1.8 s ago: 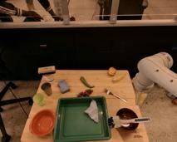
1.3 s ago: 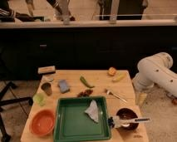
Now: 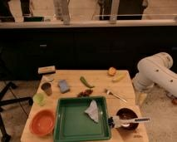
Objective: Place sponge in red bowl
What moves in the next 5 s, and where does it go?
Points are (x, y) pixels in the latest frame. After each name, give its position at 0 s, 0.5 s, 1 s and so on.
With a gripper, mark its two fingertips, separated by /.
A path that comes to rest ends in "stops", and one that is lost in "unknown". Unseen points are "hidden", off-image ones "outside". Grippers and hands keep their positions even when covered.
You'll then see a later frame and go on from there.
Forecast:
robot's right gripper: (137, 104)/(132, 84) (137, 104)/(132, 84) (136, 103)/(131, 83) (121, 100)/(120, 80) (109, 98)/(111, 79) (109, 98)/(112, 79) (99, 94)/(107, 78) (83, 93)/(91, 77) (74, 91)/(83, 76) (74, 91)/(83, 76) (70, 92)/(80, 78)

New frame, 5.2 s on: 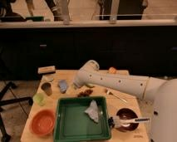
blue sponge: (64, 86) (64, 86) (64, 86) (64, 86) (64, 86) (63, 86) (63, 85) (62, 84) (62, 84) (55, 86) (51, 91)
robot's right gripper: (67, 92)/(78, 80) (61, 94)/(72, 82) (60, 95)/(71, 84) (60, 95)/(71, 84) (58, 95)/(70, 84) (58, 94)/(68, 85) (60, 91)/(64, 88) (65, 87)/(65, 86) (66, 85)/(67, 84) (61, 86)/(61, 85) (56, 94)/(56, 93)

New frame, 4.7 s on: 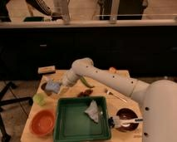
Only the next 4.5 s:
blue sponge: (53, 87) (50, 93) (48, 99) (46, 104) (43, 107) (41, 111) (40, 115) (39, 117) stops
robot's right gripper: (59, 88)/(59, 87) (54, 99)/(54, 98) (53, 102)/(52, 101) (51, 103)/(51, 102) (49, 106)/(49, 105) (47, 110)/(46, 109) (44, 113)/(44, 112) (45, 116)/(43, 115) (48, 120)/(40, 112) (51, 122)/(38, 108)

